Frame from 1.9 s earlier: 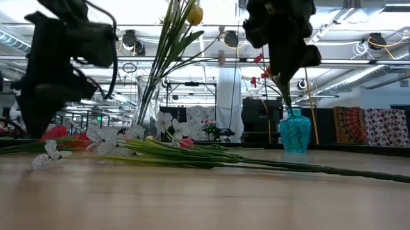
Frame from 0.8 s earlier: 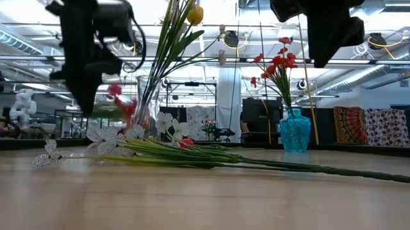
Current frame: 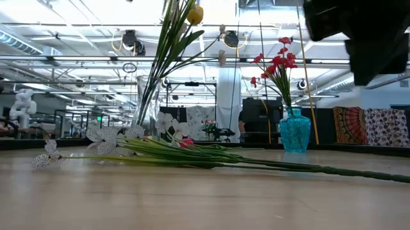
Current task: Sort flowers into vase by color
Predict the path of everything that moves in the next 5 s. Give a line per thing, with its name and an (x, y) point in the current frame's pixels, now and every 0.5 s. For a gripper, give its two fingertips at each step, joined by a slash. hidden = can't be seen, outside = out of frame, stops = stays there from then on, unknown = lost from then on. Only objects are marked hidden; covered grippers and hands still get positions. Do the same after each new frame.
red flower bunch: hidden hidden hidden (284, 1) (285, 1) (282, 1) (278, 3) (278, 3) (295, 6) (304, 19) (302, 30)
robot's left gripper: outside outside outside outside outside outside outside outside outside (189, 14)/(191, 8) (168, 46)/(169, 41)
robot's right gripper: (358, 81)/(358, 81) (317, 32)/(317, 32) outside outside outside outside outside outside (288, 1)/(288, 2) (305, 29)/(305, 30) (300, 43)/(300, 43)

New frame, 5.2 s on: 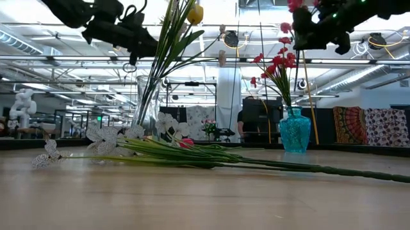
red flower bunch: (300, 33) (289, 46) (289, 40) (291, 44) (295, 61) (299, 70) (301, 71) (304, 72) stops
robot's left gripper: (164, 52)/(165, 48) (163, 52)/(165, 48) (165, 51)/(166, 46) (168, 49)/(169, 44) (169, 49)/(170, 44) (168, 50)/(169, 46) (169, 50)/(170, 45) (166, 60)/(170, 57) (172, 74)/(176, 72) (168, 80)/(172, 77) (153, 98)/(159, 95)
robot's right gripper: (295, 49)/(295, 49) (287, 65)/(287, 65) (284, 54)/(284, 54) (287, 66)/(287, 66) (293, 85)/(294, 85) (293, 91)/(297, 92) (298, 77)/(308, 78) (315, 61)/(325, 65) (329, 65)/(336, 69) (355, 75)/(357, 76) (355, 76)/(355, 76)

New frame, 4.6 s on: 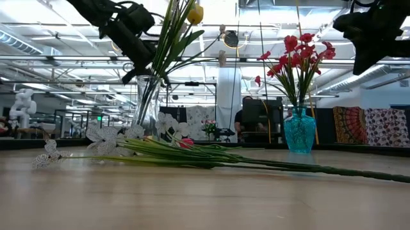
pink tulip: (181, 144) (181, 144) (181, 144) (181, 144) (181, 144) (181, 144) (181, 144) (174, 139) (169, 93) (180, 38) (197, 11)
robot's left gripper: (164, 85)/(169, 82) (151, 104)/(157, 101) (150, 127)/(158, 124) (150, 143)/(158, 141) (151, 145)/(159, 142) (150, 138)/(158, 135) (147, 146)/(155, 144) (151, 146)/(152, 146) (166, 84)/(167, 83) (172, 24)/(172, 24) outside
robot's right gripper: (356, 75)/(356, 75) (355, 76)/(355, 76) (355, 76)/(355, 76) (355, 76)/(355, 76) (352, 75)/(352, 75) (350, 74)/(350, 74) (349, 74)/(349, 74) (338, 70)/(338, 70) (336, 65)/(336, 65) outside outside

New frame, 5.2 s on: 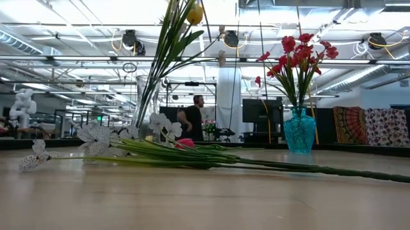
pink tulip: (202, 5) (203, 4) (218, 4) (256, 3) (294, 3) (322, 10) (337, 20) (335, 27) (325, 30) (310, 35) (300, 47)
robot's left gripper: outside outside outside outside outside (180, 22)/(181, 14) (179, 20)/(180, 12) (182, 19)/(183, 10) stops
robot's right gripper: outside outside outside outside outside outside (338, 14)/(338, 14) (336, 24)/(336, 24) (324, 25)/(324, 25) (301, 25)/(301, 25) (293, 40)/(293, 40)

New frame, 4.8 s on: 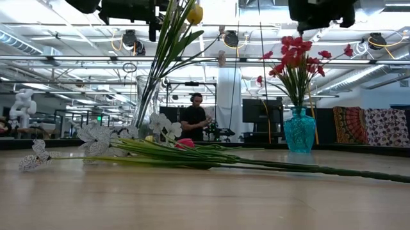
pink tulip: (301, 38) (297, 59) (295, 72) stops
robot's left gripper: (182, 19)/(183, 10) (183, 17)/(184, 7) (183, 17)/(184, 8) (183, 24)/(185, 14) (182, 34)/(184, 25) (177, 48)/(182, 41) (176, 83)/(183, 77) (170, 120)/(178, 115) (165, 132)/(173, 127) (161, 141)/(168, 138) (163, 153)/(170, 150)
robot's right gripper: (299, 30)/(299, 30) (295, 57)/(295, 57) (292, 70)/(293, 70) (292, 62)/(299, 65) (303, 34)/(307, 39) (312, 57)/(312, 57) (311, 65)/(311, 65) stops

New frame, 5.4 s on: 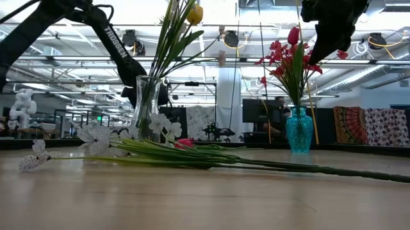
pink tulip: (201, 146) (193, 146) (192, 146) (192, 146) (192, 146) (192, 146) (188, 148) (188, 149) (191, 150) stops
yellow tulip: (173, 144) (167, 144) (167, 144) (167, 144) (167, 144) (167, 144) (162, 143) (157, 116) (150, 66) (146, 28) (146, 11)
robot's left gripper: (160, 152)/(161, 152) (152, 129)/(152, 129) (149, 112)/(149, 111) (149, 123)/(156, 120) (151, 143)/(158, 141) (151, 147)/(157, 145) (150, 152)/(150, 152) (161, 112)/(162, 112) (155, 53)/(155, 53) outside outside
robot's right gripper: (310, 65)/(310, 65) (303, 61)/(303, 61) (299, 59)/(299, 59) (297, 58)/(297, 58) (298, 59)/(298, 59) (298, 59)/(298, 59) (298, 59)/(298, 59) (297, 59)/(297, 59) (293, 56)/(293, 56) (288, 69)/(288, 69) (288, 70)/(288, 70)

